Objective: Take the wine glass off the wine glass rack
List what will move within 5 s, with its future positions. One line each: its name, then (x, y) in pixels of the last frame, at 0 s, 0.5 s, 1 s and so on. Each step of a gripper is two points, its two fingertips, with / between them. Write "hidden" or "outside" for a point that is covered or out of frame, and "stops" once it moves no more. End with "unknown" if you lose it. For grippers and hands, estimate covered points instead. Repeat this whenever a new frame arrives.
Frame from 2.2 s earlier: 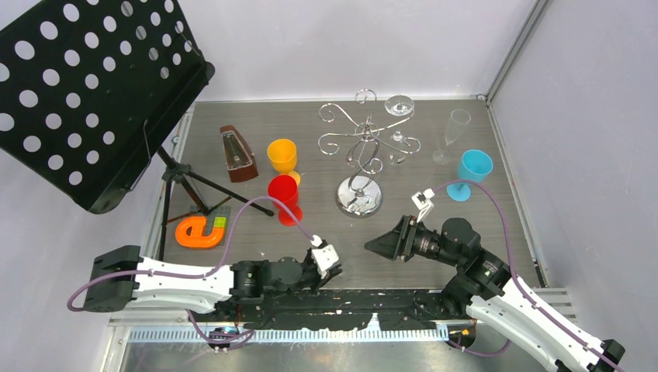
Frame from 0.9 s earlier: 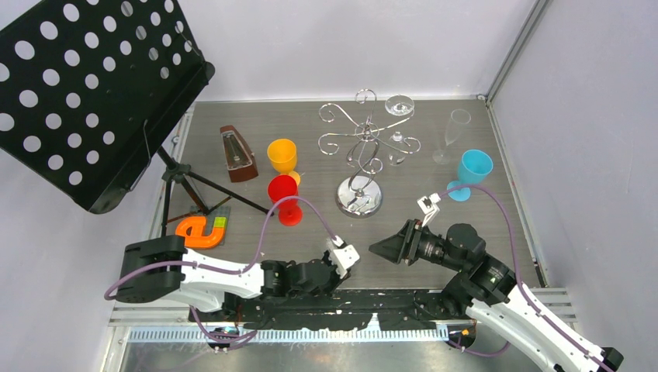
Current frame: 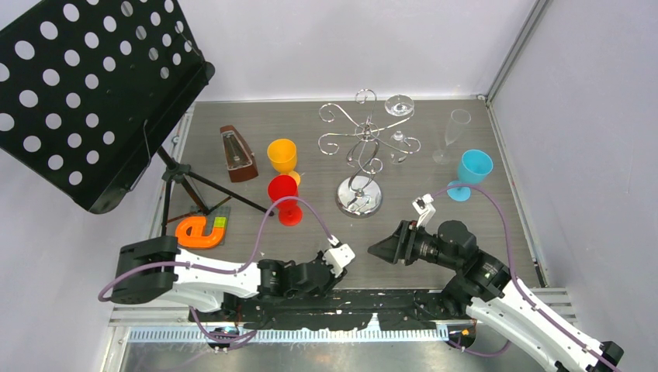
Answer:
short clear wine glass: hidden hidden hidden (330, 256) (330, 256) (330, 256) (331, 254) (332, 253) (336, 252) (342, 252) (345, 253)
robot's left gripper: (337, 269)/(342, 276) (332, 260)/(341, 272) (307, 254)/(323, 265) (295, 258)/(308, 263) (300, 263)/(311, 267) (309, 256)/(316, 258) (313, 253)/(317, 255) (314, 253)/(317, 254) (319, 262)/(323, 263) (313, 268)/(317, 270) (308, 267)/(315, 270)
robot's right gripper: (368, 250)/(377, 249) (364, 252)/(374, 251) (351, 262)/(362, 262) (339, 264)/(350, 265) (332, 268)/(343, 270) (322, 264)/(334, 268) (319, 264)/(328, 268) (319, 262)/(327, 267) (326, 264)/(331, 266) (339, 269)/(340, 269) (346, 270)/(347, 269)

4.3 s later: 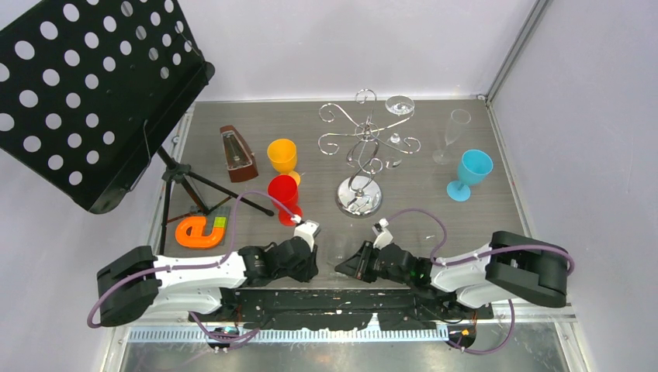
short clear wine glass: (340, 252) (344, 253) (347, 255) (349, 255) (345, 260) (339, 259) (331, 262) (326, 262) (307, 258) (286, 243) (280, 240)
robot's left gripper: (314, 268)/(317, 270) (310, 269)/(314, 271) (307, 258)/(321, 265) (302, 246)/(319, 252) (304, 248)/(319, 251) (304, 256)/(318, 258) (308, 258)/(314, 259) (310, 260)/(311, 260) (292, 256)/(293, 256) (273, 239)/(274, 239) (264, 235)/(265, 235)
robot's right gripper: (337, 269)/(338, 269) (343, 269)/(345, 269) (351, 270)/(352, 270) (354, 268)/(356, 266) (354, 269)/(355, 266) (346, 264)/(347, 261) (342, 264)/(343, 261) (337, 263)/(338, 260) (334, 259)/(341, 242) (343, 251)/(362, 226) (351, 242)/(375, 222)

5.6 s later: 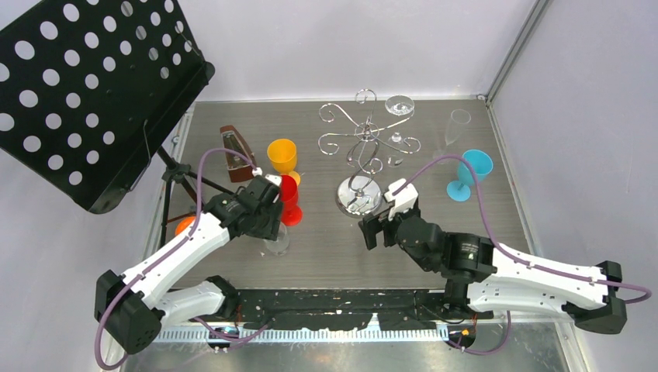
robot's left gripper: (257, 230)/(273, 233) (244, 218)/(268, 221) (250, 208)/(274, 214) (268, 188)/(291, 197) (288, 180)/(308, 191) (301, 173)/(318, 185) (303, 174)/(320, 185) (306, 175)/(323, 186) stops
robot's right gripper: (361, 222)/(390, 207) (398, 176)/(434, 169) (404, 128)/(435, 127) (408, 103)/(429, 107) (407, 98)/(422, 103) (403, 95)/(414, 100) (402, 98)/(407, 101) stops

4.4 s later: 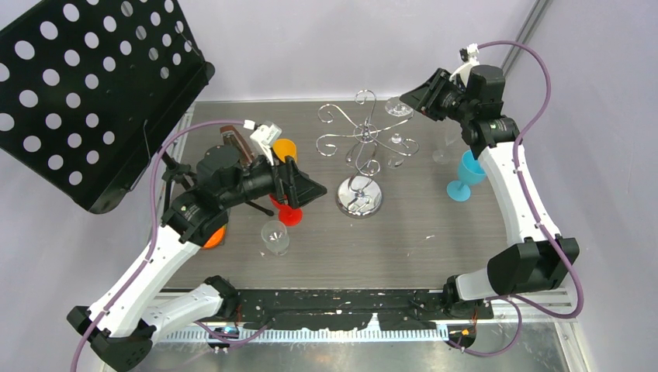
tall clear wine glass: (397, 134) (399, 131) (401, 127) (402, 123) (402, 123) (401, 125) (399, 126) (398, 127) (390, 120) (407, 108) (433, 123)
robot's left gripper: (308, 178)/(326, 188) (309, 179)/(326, 189) (309, 180)/(326, 190) (310, 181)/(327, 190) (310, 181)/(327, 191) (312, 182)/(329, 192) (313, 185)/(329, 194) (314, 186)/(330, 195) (313, 187)/(329, 195) (309, 189)/(327, 199) (299, 193)/(319, 206)
robot's right gripper: (401, 98)/(407, 102) (399, 96)/(408, 101) (400, 100)/(405, 103) (400, 104)/(401, 104) (402, 104)/(403, 105) (418, 103)/(418, 104) (421, 106)/(421, 107) (410, 107)/(410, 108) (398, 97)/(398, 98) (418, 83)/(418, 84) (447, 104)/(447, 105)

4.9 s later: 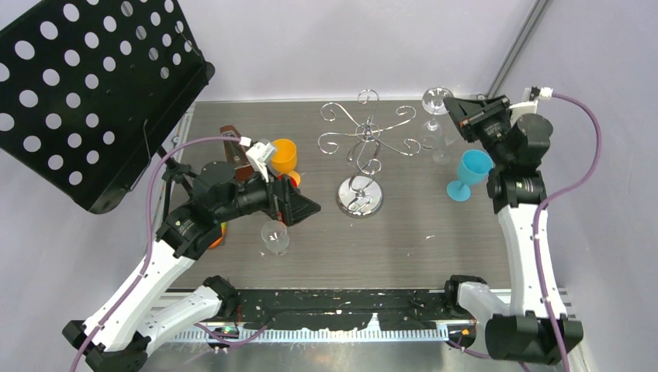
tall clear wine glass: (434, 119) (425, 152) (408, 186) (376, 213) (355, 225) (328, 226) (308, 226) (297, 222) (298, 214) (299, 213) (296, 223)
robot's left gripper: (300, 192)/(319, 205) (294, 201)/(314, 212) (290, 210)/(310, 219) (289, 216)/(308, 218) (298, 225)/(314, 223) (300, 231)/(315, 229) (303, 236)/(316, 235) (304, 239)/(313, 239) (308, 241)/(309, 241) (308, 241)/(309, 241) (302, 250)/(303, 250)
robot's right gripper: (446, 100)/(447, 102) (438, 141)/(438, 141) (417, 183)/(418, 183) (384, 211)/(384, 211) (359, 233)/(359, 232) (331, 251)/(332, 249) (311, 265)/(311, 263) (299, 267)/(299, 264) (297, 260)/(297, 257) (297, 262)/(298, 256) (313, 257)/(318, 232)

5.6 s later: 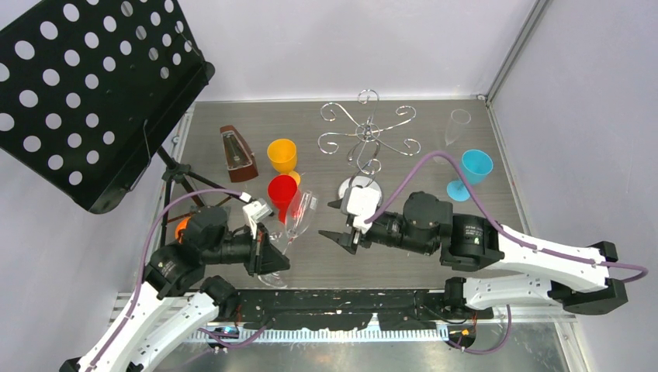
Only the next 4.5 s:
tall clear wine glass: (289, 237) (288, 251) (285, 264) (284, 267) (283, 267) (283, 269) (283, 270) (289, 269) (325, 257) (365, 234)
robot's left gripper: (290, 263)/(290, 264) (285, 274)/(285, 275) (279, 288)/(279, 289) (279, 289)/(279, 290) (279, 289)/(279, 290) (279, 289)/(279, 290) (279, 288)/(279, 290) (276, 271)/(281, 295) (274, 257)/(284, 283) (278, 236)/(296, 257)
robot's right gripper: (320, 231)/(327, 205) (328, 233)/(328, 206) (324, 245)/(319, 220) (323, 254)/(315, 230) (317, 255)/(310, 238) (314, 253)/(311, 246) (313, 255)/(313, 254) (314, 256)/(314, 255) (349, 251)/(349, 250) (380, 227)/(381, 226)

